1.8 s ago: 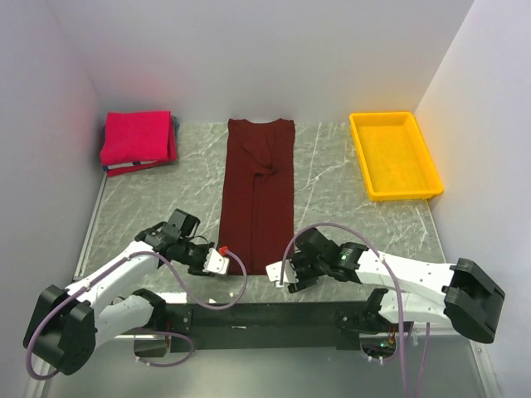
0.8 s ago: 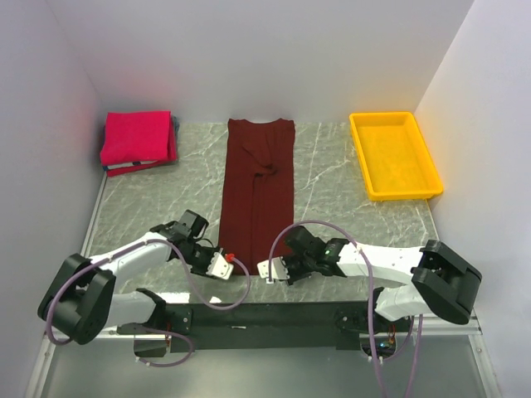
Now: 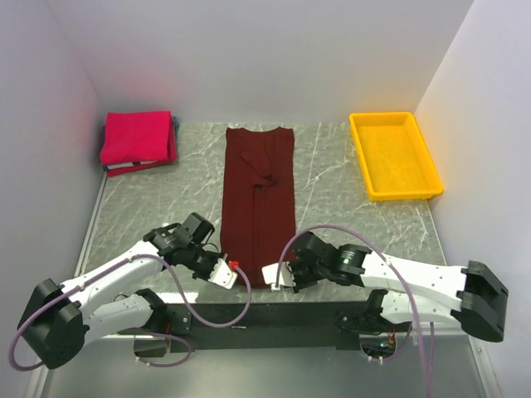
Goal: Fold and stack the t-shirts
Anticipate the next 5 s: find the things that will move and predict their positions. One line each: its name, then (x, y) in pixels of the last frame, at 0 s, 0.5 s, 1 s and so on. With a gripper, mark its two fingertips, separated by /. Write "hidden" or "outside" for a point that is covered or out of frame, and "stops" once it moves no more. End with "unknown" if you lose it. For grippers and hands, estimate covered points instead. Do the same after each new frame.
dark maroon t-shirt: (259, 208) (259, 196) (260, 185) (260, 179) (260, 177) (260, 177) (260, 177) (260, 173) (262, 192) (264, 227) (263, 222)
robot's left gripper: (226, 278)/(226, 278) (226, 236)/(226, 236) (228, 196)/(228, 196) (230, 173)/(230, 175) (220, 180)/(221, 192) (226, 219)/(225, 232) (227, 218)/(227, 227) (225, 211)/(225, 211) (225, 231)/(225, 231) (222, 253)/(222, 253) (234, 199)/(234, 199)
robot's right gripper: (289, 278)/(289, 278) (294, 248)/(294, 248) (291, 201)/(291, 201) (289, 180)/(289, 173) (297, 189)/(298, 180) (291, 230)/(290, 222) (290, 223)/(290, 221) (290, 215)/(290, 215) (293, 224)/(293, 224) (301, 252)/(301, 252) (294, 204)/(294, 204)

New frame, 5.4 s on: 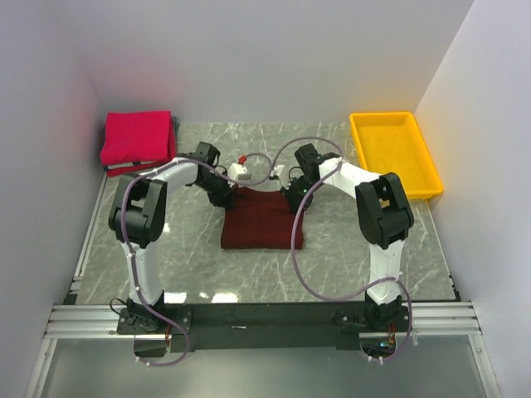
dark maroon t-shirt: (263, 220) (261, 253) (261, 253) (261, 253) (261, 252) (261, 247) (261, 242) stops
robot's left gripper: (232, 209)/(232, 209) (226, 231)/(227, 240) (255, 228)/(255, 239) (259, 242)/(259, 244) (261, 237)/(261, 237) (260, 226)/(260, 226) (261, 208)/(261, 208) (256, 203)/(257, 215) (225, 188)/(233, 197) (219, 208)/(227, 209) (224, 207)/(230, 207)
robot's right gripper: (292, 214)/(292, 214) (291, 243)/(294, 236) (276, 214)/(276, 213) (267, 215)/(267, 215) (260, 228)/(260, 228) (259, 228)/(259, 228) (260, 225)/(260, 225) (264, 211)/(271, 210) (293, 196)/(301, 194) (290, 215)/(300, 215) (288, 215)/(296, 215)

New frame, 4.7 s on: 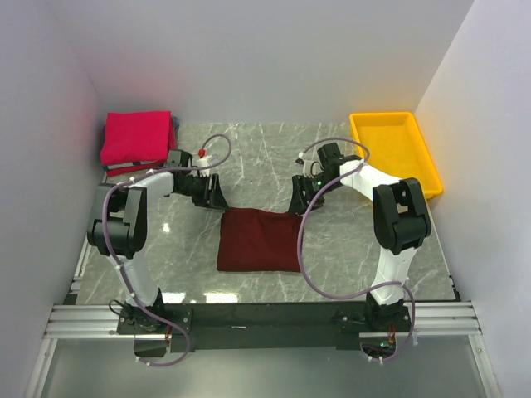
robot's left gripper: (221, 208)/(229, 208) (225, 207)/(230, 207) (231, 212)/(231, 212) (226, 208)/(226, 208) (222, 206)/(223, 206) (216, 204)/(223, 204) (214, 216)/(223, 215) (218, 220)/(225, 219) (223, 224)/(223, 224) (219, 222)/(220, 222) (235, 207)/(239, 208)
robot's right gripper: (288, 214)/(297, 214) (289, 219)/(297, 219) (294, 220)/(294, 220) (301, 213)/(301, 213) (298, 211)/(298, 211) (292, 209)/(298, 209) (289, 218)/(295, 219) (291, 220)/(291, 220) (294, 218)/(294, 218) (293, 218)/(296, 218) (277, 205)/(279, 205)

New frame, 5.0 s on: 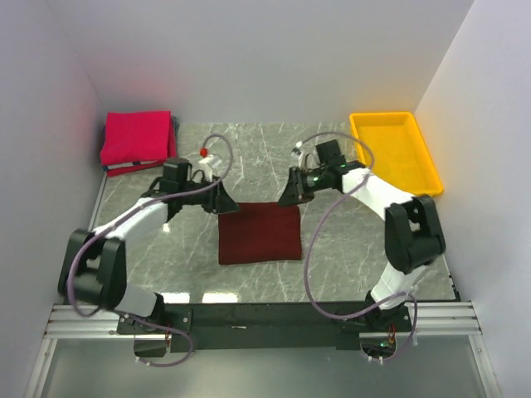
dark maroon t-shirt: (260, 232) (258, 217) (258, 214) (257, 214) (256, 215) (255, 216) (256, 216) (256, 216) stops
robot's left gripper: (235, 207)/(239, 208) (242, 208)/(243, 208) (246, 217)/(248, 216) (244, 236)/(245, 234) (230, 230)/(233, 227) (230, 236)/(232, 233) (226, 195)/(229, 193) (225, 191)/(228, 188) (194, 188)/(201, 180) (170, 211)/(179, 201) (167, 214)/(175, 203)
robot's right gripper: (277, 205)/(279, 205) (269, 203)/(271, 204) (267, 206)/(271, 209) (266, 229)/(269, 231) (279, 225)/(282, 226) (282, 241)/(285, 243) (279, 190)/(282, 191) (275, 192)/(277, 194) (267, 178)/(278, 180) (218, 239)/(225, 228) (220, 252)/(224, 243)

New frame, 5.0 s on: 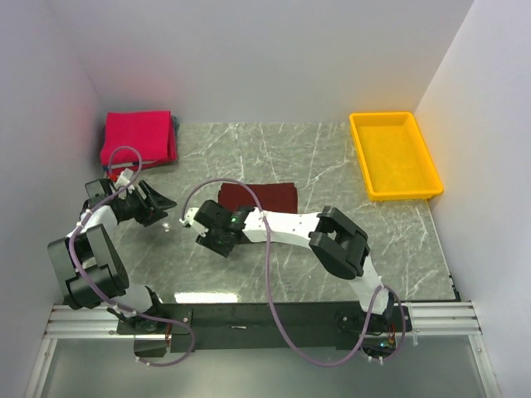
robot's left gripper: (167, 214)/(175, 203) (173, 219)/(181, 206) (203, 224)/(213, 207) (197, 217)/(208, 199) (197, 217)/(207, 199) (197, 217)/(207, 200) (197, 217)/(208, 200) (197, 217)/(208, 199) (205, 218)/(217, 200) (220, 220)/(231, 203) (225, 215)/(232, 202)
robot's right gripper: (220, 252)/(224, 243) (223, 245)/(223, 245) (225, 232)/(225, 232) (217, 241)/(222, 233) (221, 244)/(223, 241) (226, 241)/(226, 241) (218, 239)/(225, 229) (222, 235)/(222, 235) (223, 231)/(223, 231) (221, 226)/(221, 226) (215, 219)/(215, 219)

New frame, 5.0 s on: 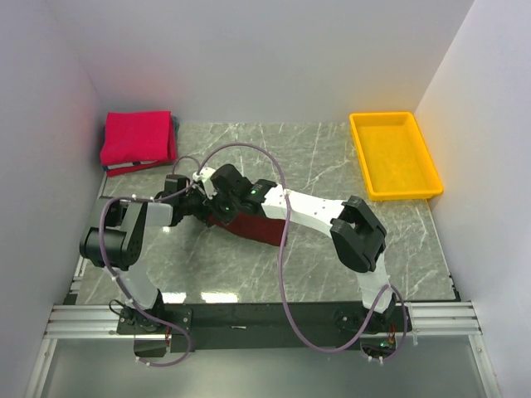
dark maroon t-shirt: (248, 215) (246, 215) (224, 185) (205, 152) (188, 136) (180, 122) (176, 120) (166, 117) (158, 114) (153, 120) (149, 125)
robot's left gripper: (225, 216)/(232, 202) (229, 208)/(230, 206) (212, 168)/(213, 167) (194, 135)/(195, 134) (181, 121)/(182, 121) (175, 103)/(177, 103) (172, 102)/(173, 102) (155, 102)/(156, 102) (152, 94)/(154, 94) (150, 97)/(151, 97) (136, 108)/(137, 108)
robot's right gripper: (215, 219)/(215, 219) (215, 220)/(215, 220) (222, 209)/(238, 195) (264, 205)/(282, 193) stops

